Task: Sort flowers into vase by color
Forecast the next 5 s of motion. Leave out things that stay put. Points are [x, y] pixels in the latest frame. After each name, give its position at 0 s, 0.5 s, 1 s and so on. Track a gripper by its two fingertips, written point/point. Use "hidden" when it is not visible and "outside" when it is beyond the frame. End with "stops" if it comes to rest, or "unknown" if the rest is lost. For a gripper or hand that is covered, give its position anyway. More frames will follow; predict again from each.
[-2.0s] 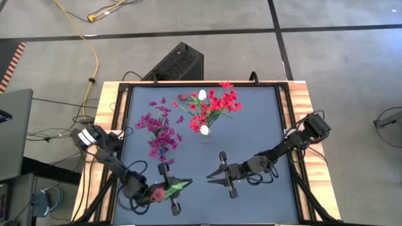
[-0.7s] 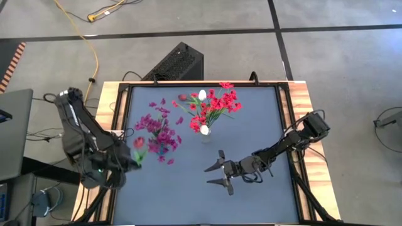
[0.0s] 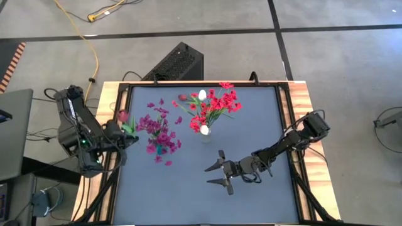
pink tulip: [129, 126] [129, 124] [129, 122] [135, 127] [142, 131] [148, 135] [154, 141] [148, 136] [142, 137] [142, 137] [139, 139]
robot's left gripper: [139, 139]/[139, 139] [142, 133]/[142, 133] [143, 131]/[143, 131] [145, 133]/[145, 133] [148, 136]/[148, 136] [153, 138]/[153, 138] [157, 142]/[157, 142] [155, 141]/[155, 141] [152, 142]/[154, 145] [148, 140]/[152, 147] [143, 149]/[146, 157]
robot's right gripper: [207, 182]/[205, 171] [207, 182]/[205, 171] [207, 182]/[205, 171] [207, 182]/[205, 171] [207, 182]/[205, 171] [207, 182]/[205, 171] [209, 182]/[207, 171] [216, 174]/[215, 163] [225, 140]/[227, 131] [225, 122]/[228, 115] [227, 121]/[228, 119]

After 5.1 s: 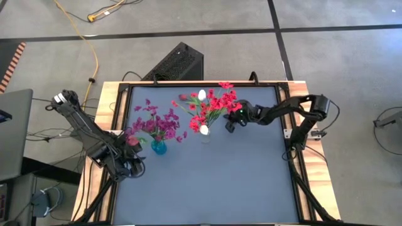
pink tulip: [138, 140] [139, 148] [142, 156] [145, 163] stops
pink tulip: [193, 105] [205, 103] [218, 101] [232, 98] [208, 157] [171, 167] [147, 141] [131, 132] [128, 130] [128, 125] [123, 114]
robot's left gripper: [142, 150]/[145, 157] [146, 157]/[148, 165] [148, 175]/[146, 184] [151, 184]/[147, 195] [142, 188]/[136, 198] [137, 161]/[132, 169] [138, 135]/[137, 146] [157, 140]/[156, 151] [158, 134]/[157, 146] [157, 136]/[157, 137] [150, 127]/[150, 127]
robot's right gripper: [228, 120]/[228, 120] [232, 113]/[232, 113] [244, 98]/[244, 98] [251, 121]/[251, 121] [233, 159]/[233, 159] [209, 169]/[209, 169] [186, 151]/[186, 151] [173, 146]/[173, 146] [173, 146]/[173, 145] [174, 147]/[173, 143] [175, 158]/[172, 146]

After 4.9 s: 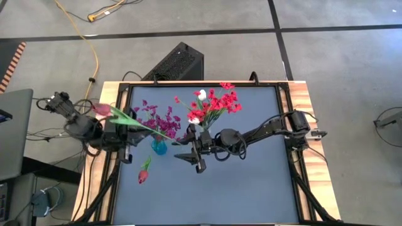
pink tulip: [128, 121] [106, 86] [106, 80] [117, 87] [129, 94] [145, 65] [165, 80] [166, 90] [166, 98] [163, 101] [164, 102]
robot's left gripper: [153, 130]/[153, 130] [134, 104]/[134, 104] [127, 94]/[127, 94] [120, 85]/[120, 85] [140, 94]/[140, 94] [150, 74]/[150, 74] [164, 99]/[164, 99] [161, 112]/[161, 112] [161, 120]/[161, 120] [158, 119]/[158, 119] [159, 123]/[159, 123]
robot's right gripper: [175, 155]/[173, 144] [181, 175]/[175, 165] [190, 193]/[183, 184] [201, 201]/[191, 192] [205, 200]/[199, 189] [212, 203]/[207, 192] [214, 205]/[211, 197] [214, 204]/[211, 196] stops

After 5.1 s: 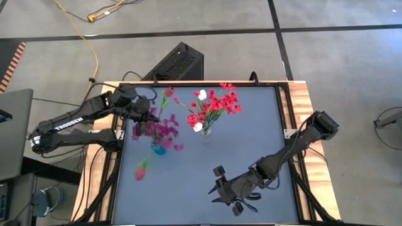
pink tulip: [164, 102] [136, 72] [136, 81] [135, 90] [132, 94] [130, 95] [130, 96] [131, 101] [131, 101] [133, 102] [133, 105]
robot's left gripper: [159, 121]/[159, 121] [137, 90]/[137, 90] [119, 102]/[119, 102] [140, 116]/[140, 116] [145, 118]/[145, 118] [135, 116]/[135, 116] [144, 119]/[144, 119] [144, 123]/[144, 123] [144, 122]/[144, 122] [140, 120]/[140, 120] [145, 123]/[145, 123]

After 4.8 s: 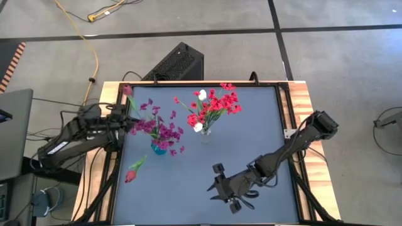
pink tulip: [133, 103] [134, 107] [134, 114] [140, 119] [145, 124] stops
robot's left gripper: [144, 123]/[144, 123] [145, 125]/[145, 125] [145, 130]/[145, 130] [149, 135]/[149, 135] [152, 140]/[152, 140] [153, 137]/[153, 140] [144, 134]/[145, 138] [134, 126]/[135, 129] [138, 128]/[139, 129] [143, 122]/[143, 122] [139, 113]/[139, 113]
robot's right gripper: [211, 199]/[208, 191] [211, 199]/[208, 191] [211, 199]/[208, 191] [211, 199]/[208, 191] [212, 199]/[209, 191] [212, 199]/[209, 191] [212, 199]/[209, 191] [214, 194]/[211, 187] [219, 167]/[218, 159] [227, 147]/[227, 141] [232, 141]/[232, 134]

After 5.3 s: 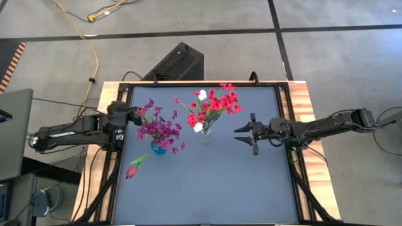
robot's left gripper: [137, 107]/[137, 107] [151, 110]/[151, 110] [151, 113]/[151, 113] [151, 115]/[151, 115] stops
robot's right gripper: [234, 138]/[234, 132] [239, 137]/[238, 131] [241, 141]/[241, 134] [243, 136]/[243, 134] [244, 135]/[244, 134] [247, 136]/[247, 135] stops

